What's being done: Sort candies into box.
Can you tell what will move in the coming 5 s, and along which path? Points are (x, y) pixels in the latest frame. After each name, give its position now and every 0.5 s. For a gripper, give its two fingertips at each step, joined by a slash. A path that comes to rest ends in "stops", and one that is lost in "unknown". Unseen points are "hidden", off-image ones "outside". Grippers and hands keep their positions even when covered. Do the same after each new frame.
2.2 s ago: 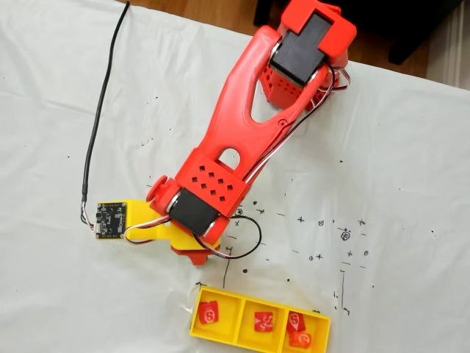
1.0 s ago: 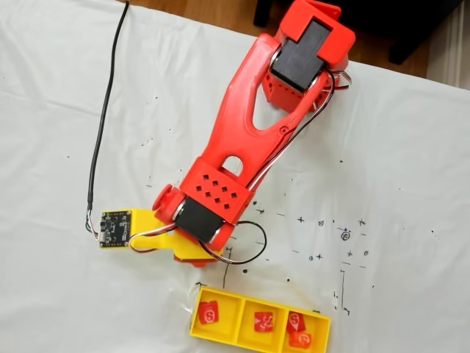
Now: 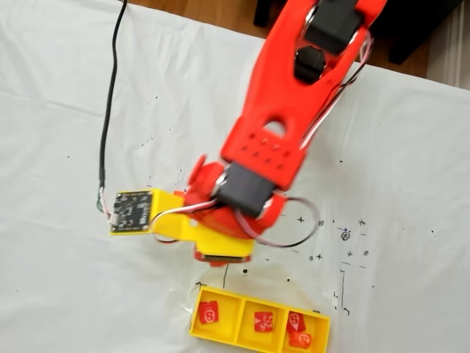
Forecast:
red and yellow gripper: (219, 252)/(220, 238) (256, 301)/(256, 287) (257, 319)/(258, 304) (259, 337)/(261, 322) (266, 352)/(262, 323) (267, 352)/(262, 323) (249, 293)/(247, 272) (231, 235)/(231, 221) (211, 201)/(211, 191) (189, 184)/(189, 174) (186, 200)/(187, 178)

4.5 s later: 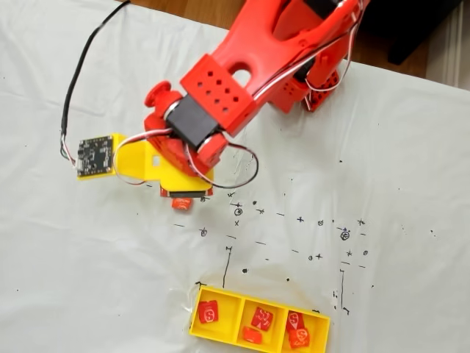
red and yellow gripper: (189, 184)/(189, 174) (186, 200)/(187, 178) (184, 216)/(186, 182) (183, 225)/(184, 186) (184, 223)/(185, 188) (185, 219)/(185, 190) (184, 213)/(185, 190) (185, 207)/(186, 190) (187, 211)/(188, 197) (192, 256)/(193, 242) (198, 301)/(199, 287)

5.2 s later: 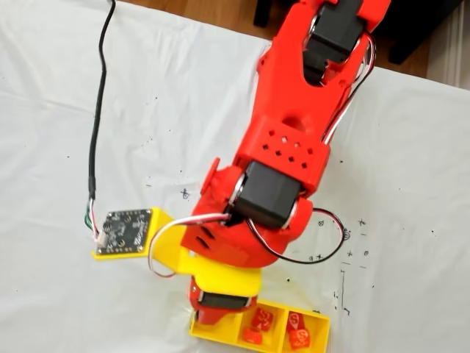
red and yellow gripper: (200, 319)/(201, 304) (209, 329)/(211, 314) (210, 332)/(211, 316) (220, 352)/(214, 317) (222, 352)/(215, 317) (250, 284)/(250, 266) (279, 204)/(280, 195) (285, 184)/(286, 176) (288, 181)/(288, 174) (295, 183)/(294, 175) (297, 183)/(295, 176)

